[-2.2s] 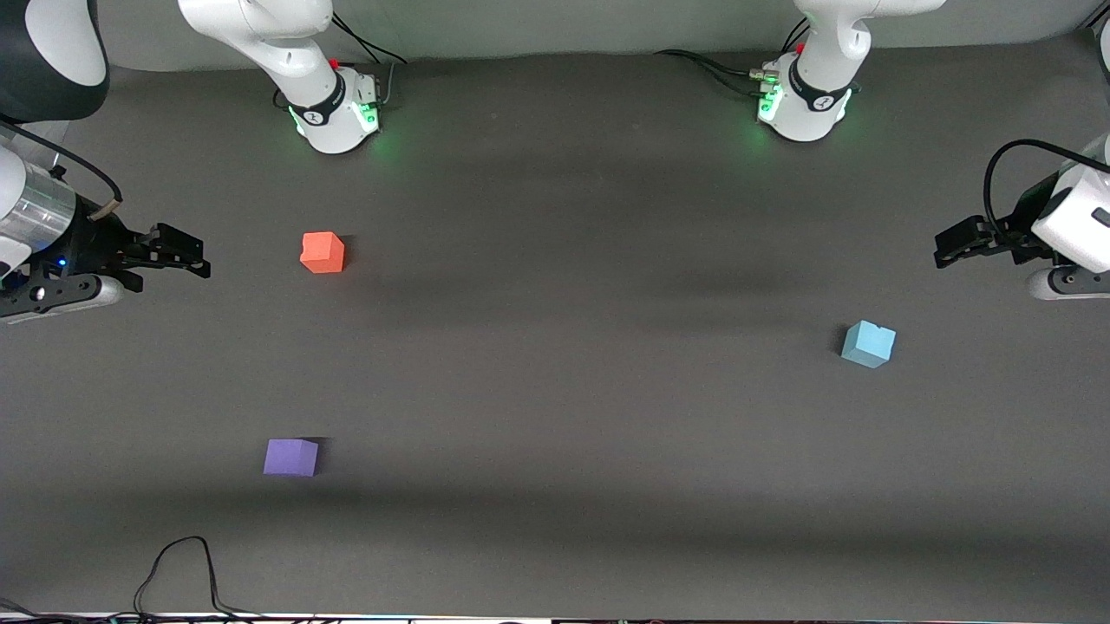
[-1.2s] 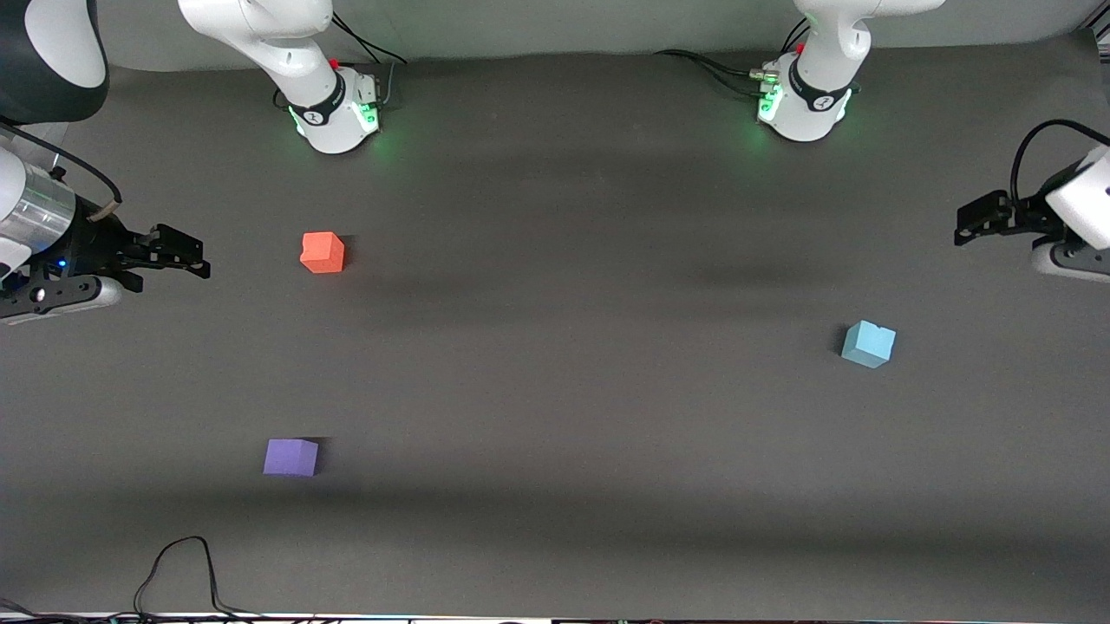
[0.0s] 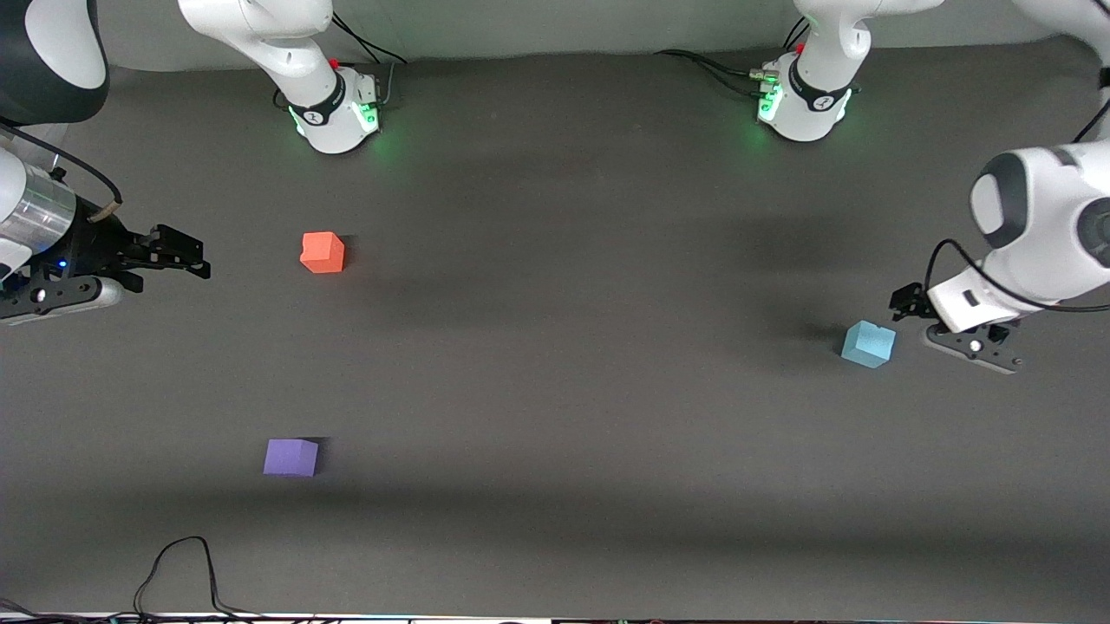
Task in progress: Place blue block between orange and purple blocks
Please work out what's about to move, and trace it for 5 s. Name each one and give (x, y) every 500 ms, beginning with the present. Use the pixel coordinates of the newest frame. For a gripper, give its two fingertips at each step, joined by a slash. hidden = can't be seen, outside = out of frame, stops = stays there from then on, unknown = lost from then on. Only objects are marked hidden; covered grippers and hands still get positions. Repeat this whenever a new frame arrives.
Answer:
light blue block: (869, 343) (869, 343) (867, 345) (868, 346) (891, 338) (821, 319) (667, 306) (582, 296) (568, 297) stops
robot's left gripper: (898, 316)/(953, 335) (866, 329)/(915, 346) (850, 335)/(897, 352) (854, 341)/(884, 349) (880, 336)/(912, 344) (823, 313)/(859, 317) (637, 307)/(670, 307) (551, 289)/(579, 289) (548, 298)/(586, 298) (583, 297)/(634, 296) (759, 308)/(819, 309)
robot's right gripper: (144, 285)/(206, 272) (144, 285)/(206, 273) (144, 285)/(206, 273) (144, 285)/(206, 272) (144, 285)/(206, 273) (144, 285)/(206, 273) (143, 285)/(205, 273) (140, 285)/(201, 274) (140, 285)/(201, 274) (150, 284)/(211, 272) (282, 293)/(338, 279)

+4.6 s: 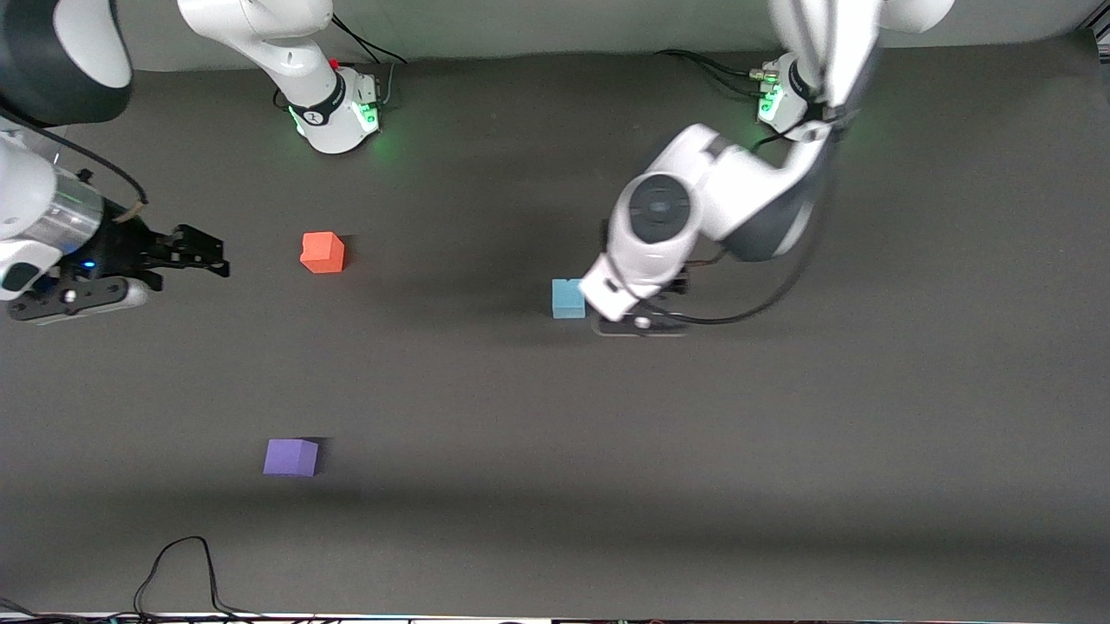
light blue block: (569, 298) (569, 298) (569, 298) (569, 298) (569, 298) (569, 298) (524, 310) (427, 336) (368, 342) (313, 346) (306, 348)
robot's left gripper: (607, 295)/(661, 295) (807, 310)/(868, 311) (923, 289)/(991, 288) (944, 252)/(1016, 249) (951, 250)/(1024, 247) (944, 250)/(1017, 248) stops
robot's right gripper: (166, 283)/(226, 271) (325, 298)/(380, 285) (480, 298)/(531, 290) (535, 300)/(583, 295) (544, 304)/(588, 300) (550, 304)/(587, 301) (540, 310)/(569, 309) (412, 334)/(447, 334) (272, 348)/(305, 346) (275, 351)/(304, 349) (293, 352)/(321, 351)

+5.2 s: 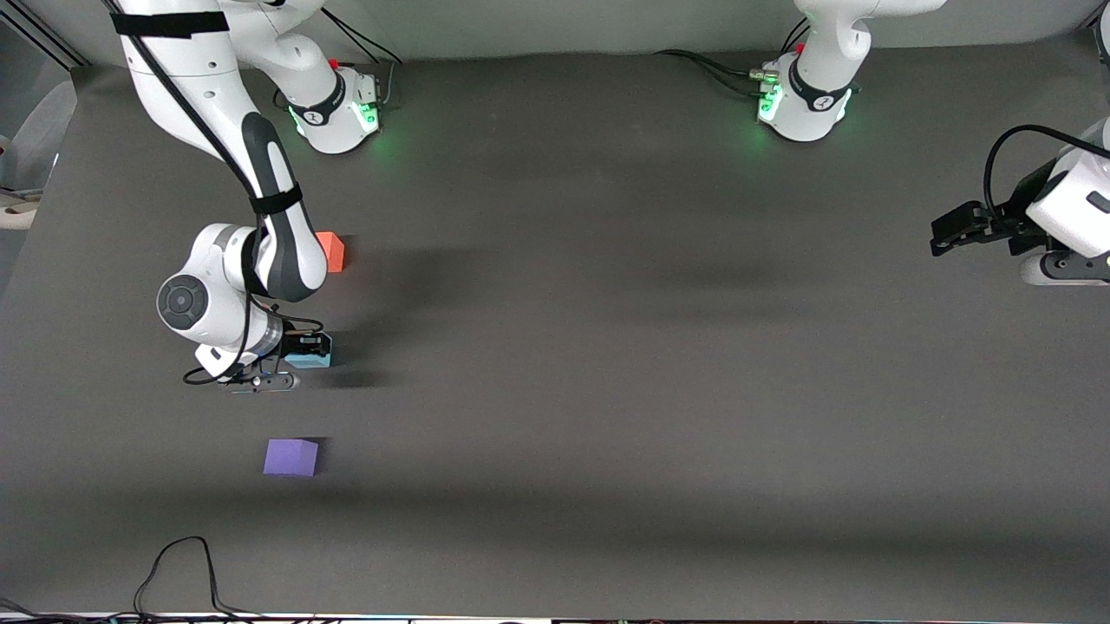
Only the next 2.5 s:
robot's right gripper: (293, 352)/(321, 351) (295, 353)/(323, 352) (297, 353)/(335, 351) (280, 357)/(323, 353) (207, 337)/(254, 326) (143, 313)/(200, 295)

